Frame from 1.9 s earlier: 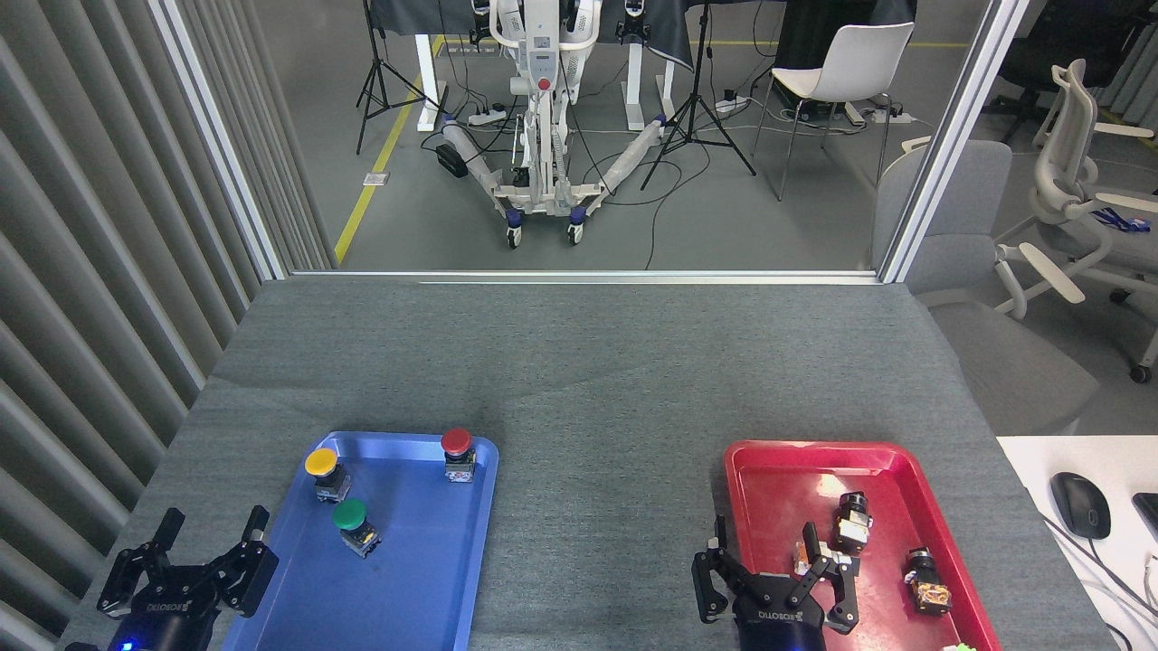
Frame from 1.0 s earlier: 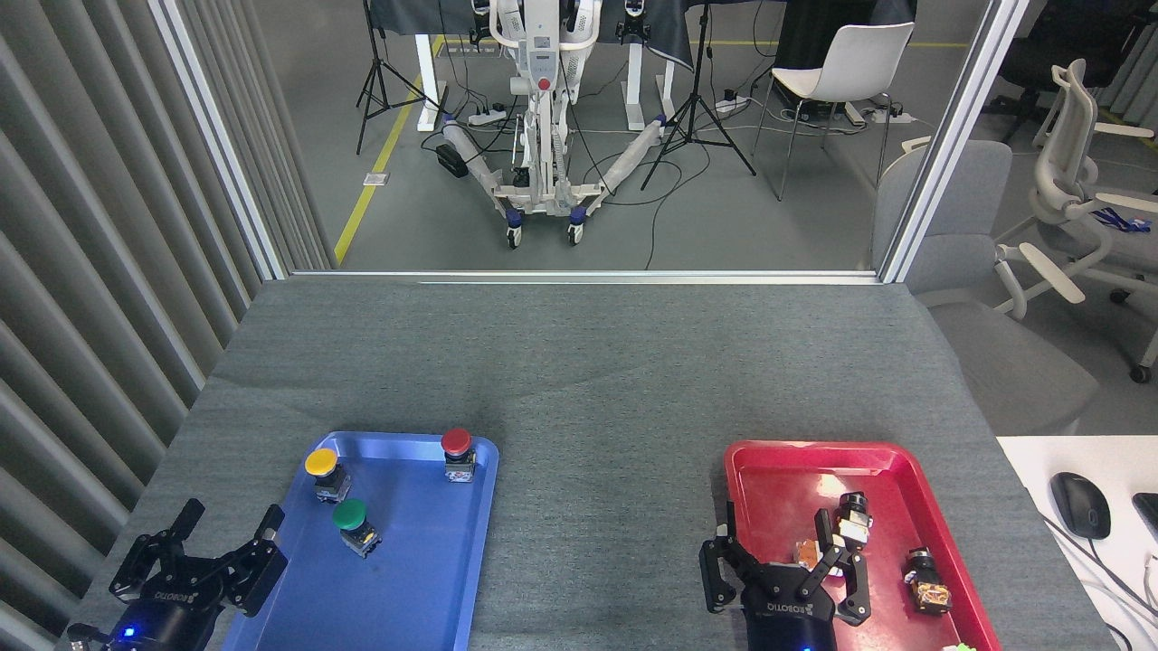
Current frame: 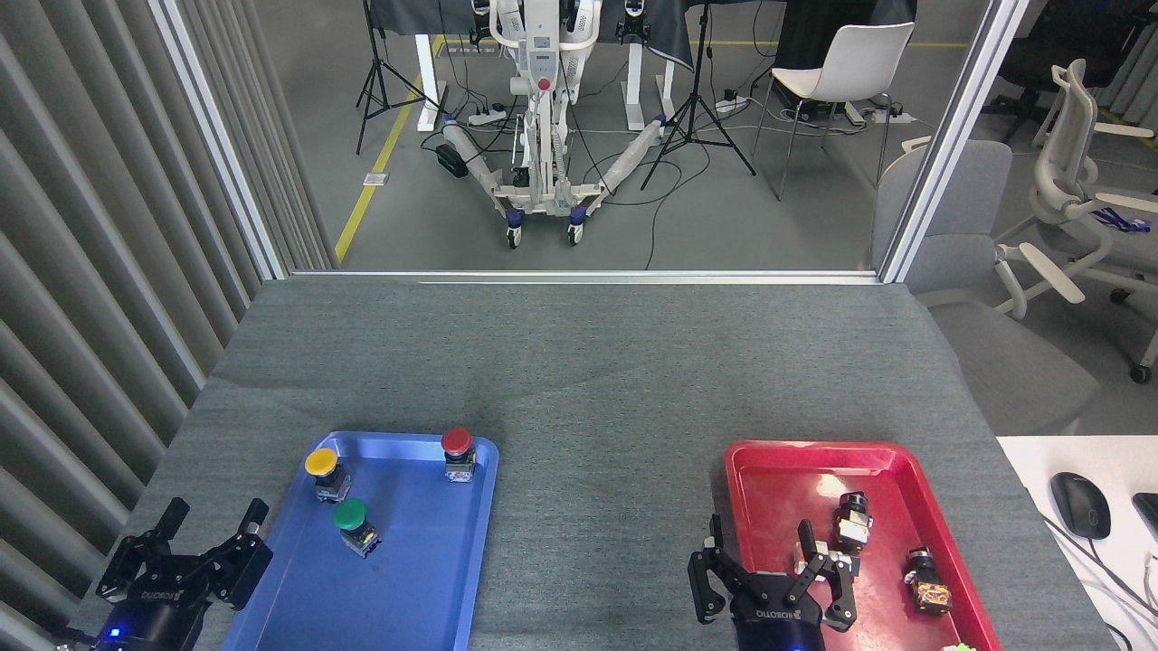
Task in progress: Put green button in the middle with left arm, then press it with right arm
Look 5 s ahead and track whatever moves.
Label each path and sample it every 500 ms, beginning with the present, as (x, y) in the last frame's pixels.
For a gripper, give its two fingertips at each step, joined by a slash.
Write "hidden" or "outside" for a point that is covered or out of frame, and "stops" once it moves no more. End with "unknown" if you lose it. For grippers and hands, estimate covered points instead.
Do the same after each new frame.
green push button: (356, 526) (356, 526) (356, 526) (356, 526) (356, 526) (356, 526) (356, 526) (356, 526) (343, 526) (443, 509) (572, 496)
robot's left gripper: (183, 494)/(256, 494) (185, 491)/(257, 490) (191, 491)/(262, 494) (312, 550)/(378, 576) (308, 528)/(373, 544) (317, 522)/(381, 539) (342, 529)/(404, 542) (338, 519)/(398, 528) (342, 516)/(357, 517) (443, 498)/(443, 498) (579, 487)/(581, 488)

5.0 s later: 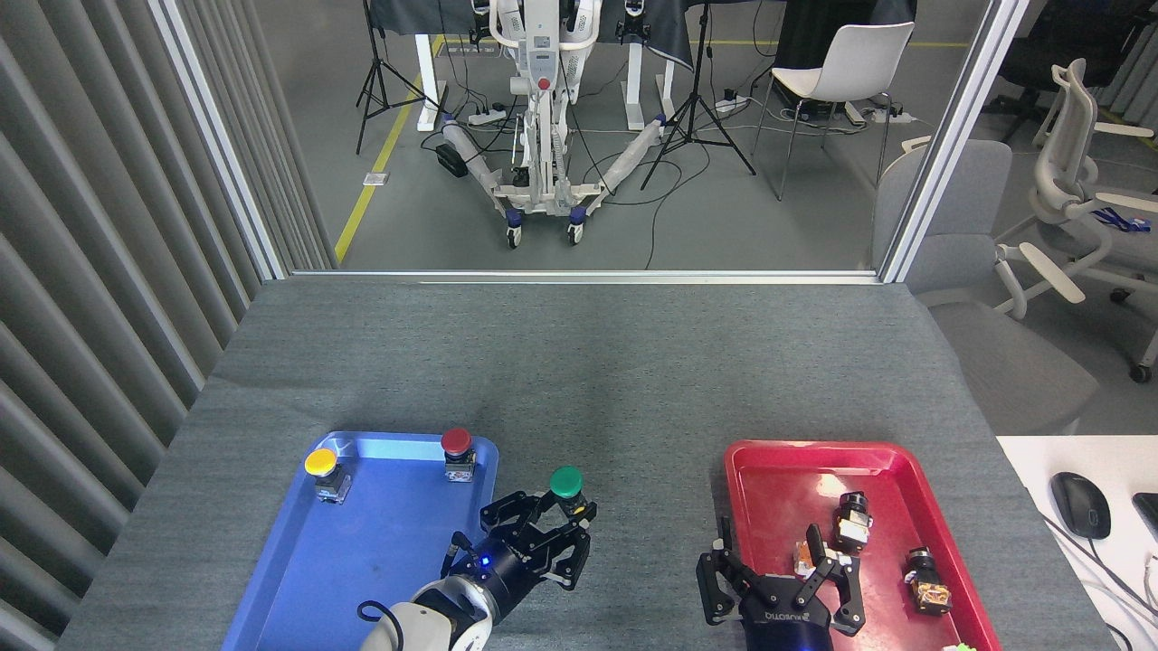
green push button: (572, 495) (606, 537) (622, 562) stops
robot's left gripper: (579, 486)/(581, 488) (592, 518)/(620, 540) (614, 531)/(663, 582) (480, 513)/(539, 555) (181, 515)/(260, 515) (161, 530)/(241, 527) (159, 522)/(238, 516) stops
robot's right gripper: (807, 525)/(725, 520) (807, 525)/(725, 520) (807, 525)/(725, 520) (794, 520)/(728, 515) (678, 509)/(678, 509) (637, 528)/(637, 528) (626, 544)/(626, 544) (631, 540)/(627, 541) (718, 516)/(640, 519) (817, 536)/(733, 529) (813, 534)/(729, 527)

